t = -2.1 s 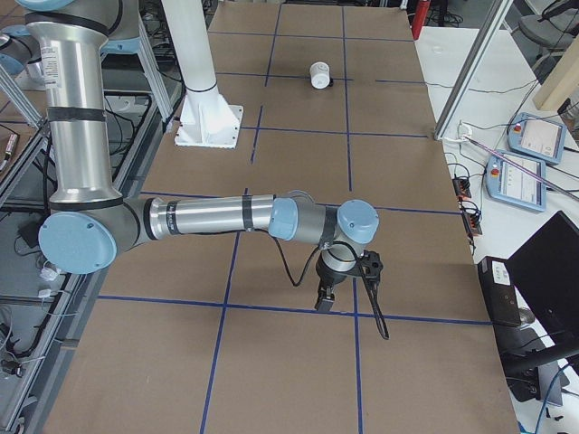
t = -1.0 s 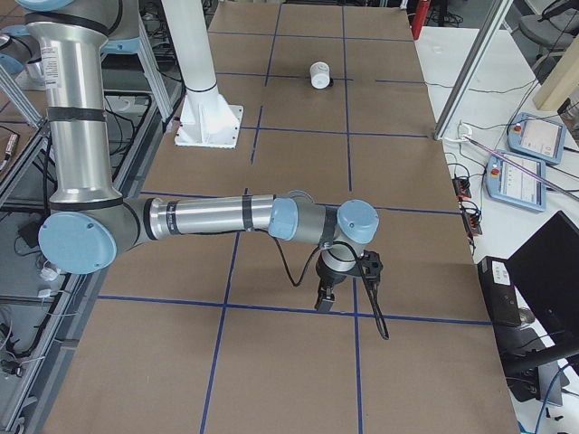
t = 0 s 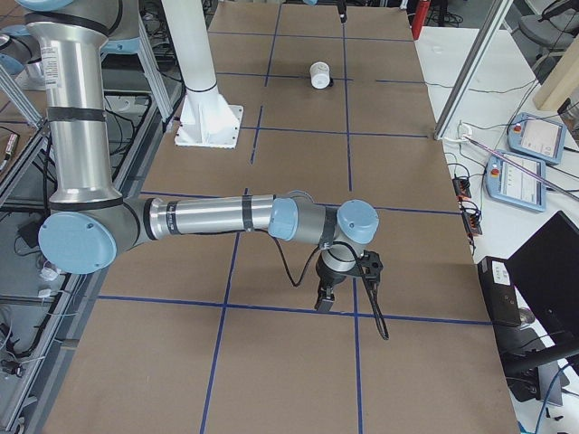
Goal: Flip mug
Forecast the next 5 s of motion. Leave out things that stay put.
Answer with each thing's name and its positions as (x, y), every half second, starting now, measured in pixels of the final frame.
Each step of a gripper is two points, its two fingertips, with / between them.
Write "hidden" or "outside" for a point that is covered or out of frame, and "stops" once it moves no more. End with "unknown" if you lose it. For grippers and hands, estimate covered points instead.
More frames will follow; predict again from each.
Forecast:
white mug with black handle: (320, 75) (320, 75) (320, 75) (320, 75) (320, 75) (320, 75) (320, 75) (320, 75) (321, 76) (326, 79) (331, 83)
robot's left gripper: (341, 24)/(339, 27) (334, 30)/(334, 28) (329, 41)/(330, 36) (325, 52)/(326, 44) (316, 65)/(318, 56) (315, 70)/(317, 60) (318, 74)/(321, 65) (320, 76)/(322, 69) (319, 76)/(320, 75) (321, 76)/(321, 75) (331, 83)/(331, 83)

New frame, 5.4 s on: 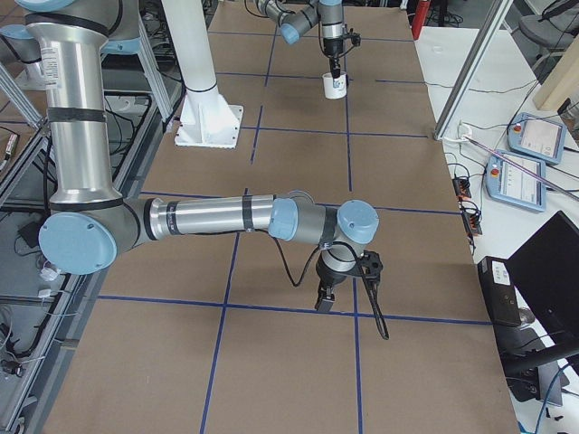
white mug with black handle: (335, 86) (331, 102) (328, 114) (325, 117) (322, 119) stops
robot's left gripper: (333, 90)/(333, 91) (328, 111)/(328, 112) (324, 122)/(324, 123) (321, 125)/(320, 126) (317, 128)/(316, 128) (315, 128)/(314, 131) (319, 116)/(315, 129) (332, 93)/(330, 105) (345, 66)/(341, 77) (353, 44)/(347, 54) (341, 18)/(336, 27)

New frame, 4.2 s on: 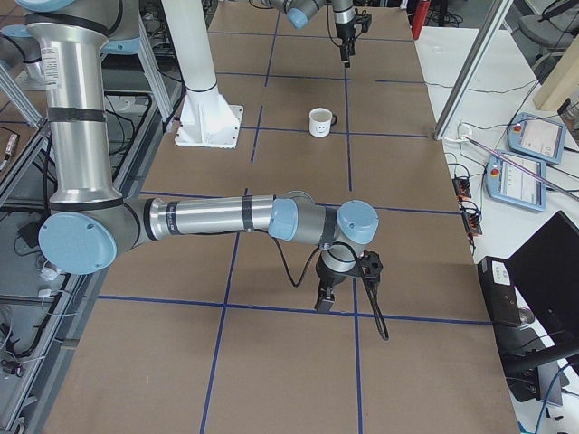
robot's left gripper: (349, 59)/(344, 70) (351, 37)/(346, 47) (336, 10)/(331, 20) outside/(327, 6) outside/(324, 6) outside/(322, 7) outside/(322, 4) stops

